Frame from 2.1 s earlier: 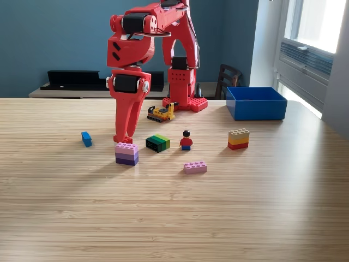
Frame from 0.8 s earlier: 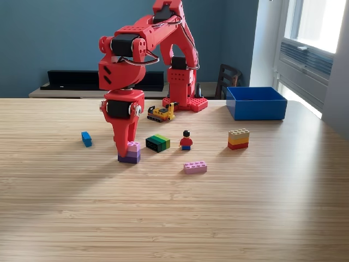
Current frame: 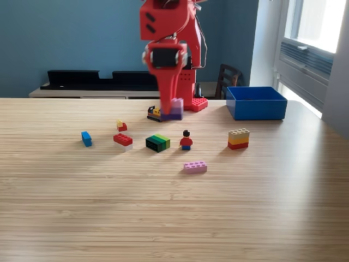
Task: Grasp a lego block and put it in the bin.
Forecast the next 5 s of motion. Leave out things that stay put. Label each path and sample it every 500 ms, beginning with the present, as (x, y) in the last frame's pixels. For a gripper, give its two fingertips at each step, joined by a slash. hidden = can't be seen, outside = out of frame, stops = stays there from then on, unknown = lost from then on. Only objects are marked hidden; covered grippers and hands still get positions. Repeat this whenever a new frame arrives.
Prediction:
pink and purple lego stack: (172, 109) (225, 86) (247, 81) (243, 90) (239, 99) stops
gripper: (171, 113)/(169, 114) (248, 77)/(251, 77) (245, 80)/(249, 81) (249, 80)/(265, 81) (259, 82)/(260, 82) (195, 87)/(195, 87) (180, 87)/(180, 87) (167, 88)/(167, 88) (139, 101)/(139, 101) (151, 109)/(151, 109) (159, 118)/(150, 120)

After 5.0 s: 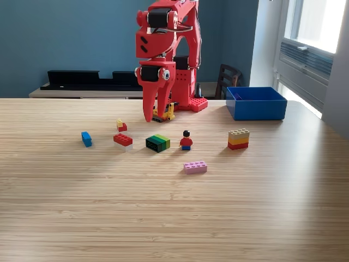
green lego stack: (158, 143) (158, 143) (154, 142) (145, 132) (188, 106) (236, 86) (258, 76) (261, 82) hidden hidden hidden
gripper: (159, 120)/(150, 122) (160, 136)/(143, 143) (169, 146)/(158, 152) (147, 141)/(138, 144) (190, 108)/(188, 112) (243, 85)/(253, 88) (250, 78)/(260, 79) (255, 87)/(265, 90) (258, 86)/(267, 89) (251, 85)/(251, 85) (208, 88)/(208, 88)

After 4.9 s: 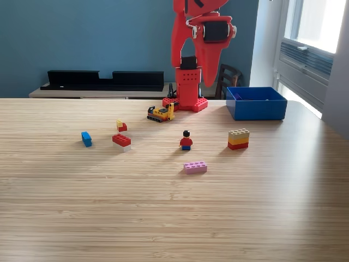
tan, yellow and red lego stack: (238, 139) (238, 139) (238, 139) (238, 139) (237, 138) (235, 138) (241, 127) (261, 93) (272, 79) (264, 88) (262, 102)
gripper: (210, 88)/(210, 88) (194, 88)/(194, 88) (184, 92)/(184, 92) (219, 113)/(227, 117) (234, 135)/(251, 142) (234, 141)/(242, 144) (238, 133)/(242, 134) (258, 95)/(262, 96) (269, 80)/(274, 80) (259, 83)/(271, 86) (274, 81)/(274, 81)

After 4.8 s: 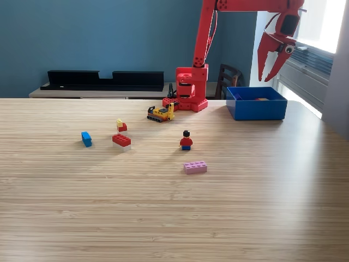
red and white lego stack: (122, 143) (122, 143) (122, 143) (122, 143) (122, 143) (122, 143) (122, 143) (122, 143) (122, 142) (123, 141) (132, 136)
gripper: (262, 82)/(264, 82) (252, 87)/(252, 87) (219, 87)/(219, 87) (207, 88)/(207, 88) (153, 94)/(153, 94) (124, 115)/(115, 116) (134, 127)/(120, 130) (128, 135)/(114, 138) (129, 138)/(116, 140) (133, 143)/(121, 147) (123, 145)/(118, 147)

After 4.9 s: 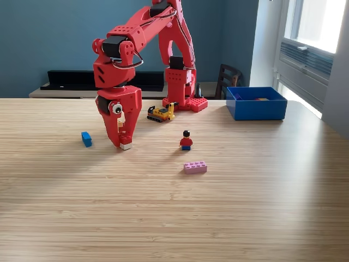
red and white lego stack: (123, 141) (168, 119) (213, 97) (251, 78) (258, 87) (268, 98) (273, 100) stops
gripper: (126, 146)/(122, 147) (136, 130)/(131, 131) (240, 72)/(242, 71) (249, 84)/(254, 85) (254, 88)/(258, 88) (262, 93)/(271, 95) (246, 100)/(246, 100) (194, 105)/(194, 105) (174, 106)/(174, 106) (135, 95)/(135, 95) (94, 103)/(82, 101)

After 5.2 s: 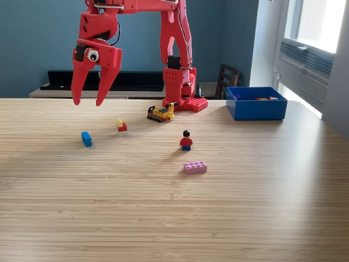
blue lego brick: (86, 139) (86, 139) (86, 139) (86, 139) (86, 139) (89, 138) (91, 137) (124, 122) (226, 85) (254, 75) (256, 86)
gripper: (95, 108)/(81, 106) (105, 134)/(92, 136) (94, 134)/(81, 136) (94, 134)/(82, 136) (95, 139)/(83, 142) (93, 140)/(84, 142) (85, 137)/(82, 138) (116, 120)/(113, 121) (235, 75)/(236, 75) (256, 75)/(258, 75) (254, 87)/(257, 88)

